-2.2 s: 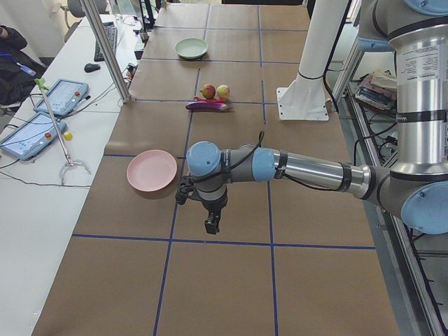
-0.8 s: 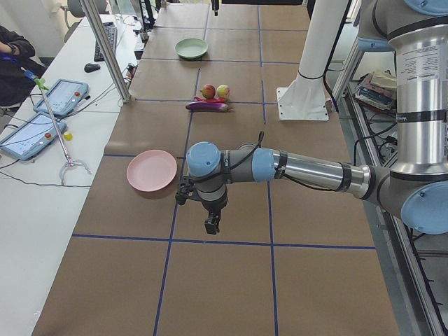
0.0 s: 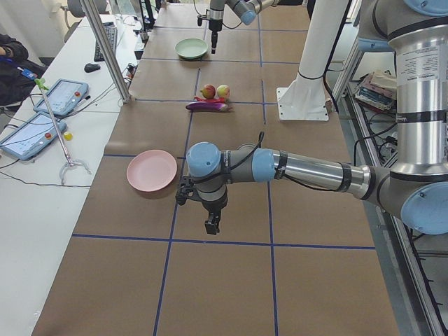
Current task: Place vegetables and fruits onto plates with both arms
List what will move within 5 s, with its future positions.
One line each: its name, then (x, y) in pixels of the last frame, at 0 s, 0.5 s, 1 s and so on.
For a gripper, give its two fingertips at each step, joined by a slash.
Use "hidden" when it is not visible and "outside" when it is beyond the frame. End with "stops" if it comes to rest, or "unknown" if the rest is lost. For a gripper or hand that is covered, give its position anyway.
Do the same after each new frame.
yellow peach: (223, 91) (223, 91) (223, 91) (223, 90) (224, 86) (224, 82) (217, 67) (208, 48) (202, 46) (198, 46) (195, 49)
robot's right gripper: (213, 54)/(213, 48) (217, 64)/(217, 57) (218, 81)/(220, 74) (221, 91)/(222, 82) (222, 95)/(223, 86) (222, 89)/(223, 83) (216, 68)/(216, 61) (207, 48)/(205, 41) (201, 44)/(199, 38) stops

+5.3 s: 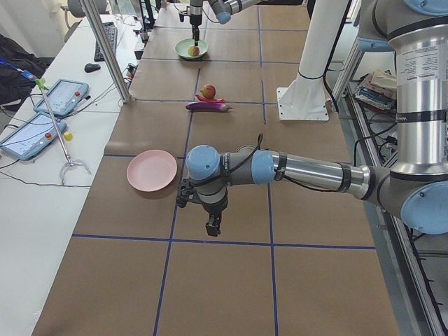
red pomegranate: (209, 92) (209, 92) (209, 92) (209, 92) (209, 92) (207, 86) (201, 66) (194, 47) (190, 33) (192, 36) (194, 40)
robot's right gripper: (197, 46)/(195, 40) (198, 68)/(199, 61) (205, 86)/(207, 78) (208, 92)/(209, 82) (209, 95)/(210, 85) (208, 94)/(209, 87) (197, 77)/(198, 71) (188, 45)/(187, 39) (192, 33)/(189, 29) (195, 37)/(192, 33) (196, 39)/(193, 33)

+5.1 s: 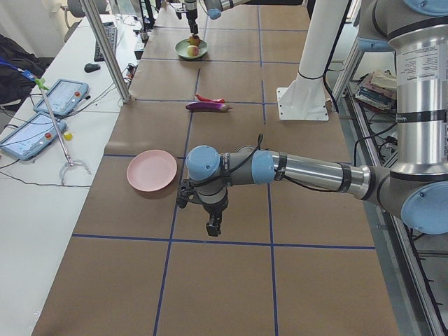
robot's left gripper: (218, 232)/(224, 208) (217, 231)/(223, 207) (213, 226)/(220, 203) (189, 205)/(200, 184) (189, 172)/(198, 153) (203, 140)/(210, 124) (220, 118)/(222, 105) (226, 112)/(227, 101) (225, 111)/(226, 103) stops
robot's right gripper: (196, 38)/(193, 32) (192, 23)/(190, 17) (206, 9)/(205, 3) (222, 5)/outside stops

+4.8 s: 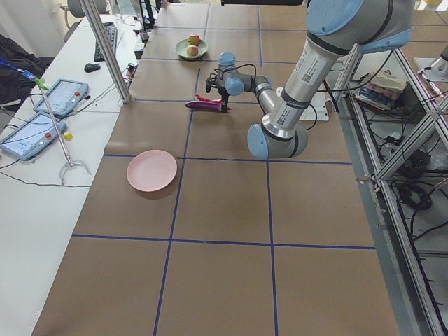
purple eggplant: (207, 106) (204, 105) (199, 105) (179, 122) (159, 140) (151, 153) (152, 163) (152, 170) stops
robot's left gripper: (224, 113)/(225, 106) (224, 112)/(225, 107) (217, 109)/(218, 106) (195, 125)/(194, 121) (172, 157)/(173, 153) (169, 174)/(170, 167) (169, 166)/(171, 150) (186, 133)/(187, 118) (213, 113)/(212, 102) (216, 107)/(215, 96) (217, 107)/(216, 98)

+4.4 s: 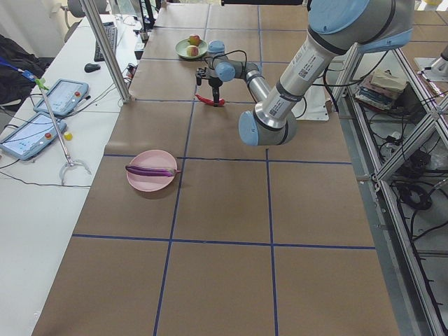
red chili pepper: (210, 100) (210, 100) (209, 102) (190, 116) (171, 131) (159, 149) (151, 168) (146, 181) stops
robot's left gripper: (216, 107)/(215, 97) (217, 107)/(216, 97) (218, 107)/(218, 100) (209, 105)/(209, 102) (186, 125)/(186, 122) (162, 158)/(164, 154) (156, 171)/(159, 165) (152, 172)/(157, 157) (149, 172)/(156, 156) (140, 191)/(153, 173) (167, 219)/(178, 197)

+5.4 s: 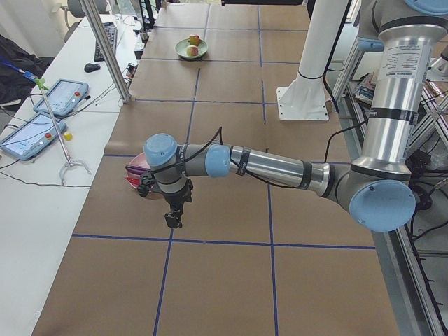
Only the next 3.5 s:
robot's left gripper: (182, 227)/(191, 204) (189, 232)/(197, 209) (192, 234)/(200, 211) stops

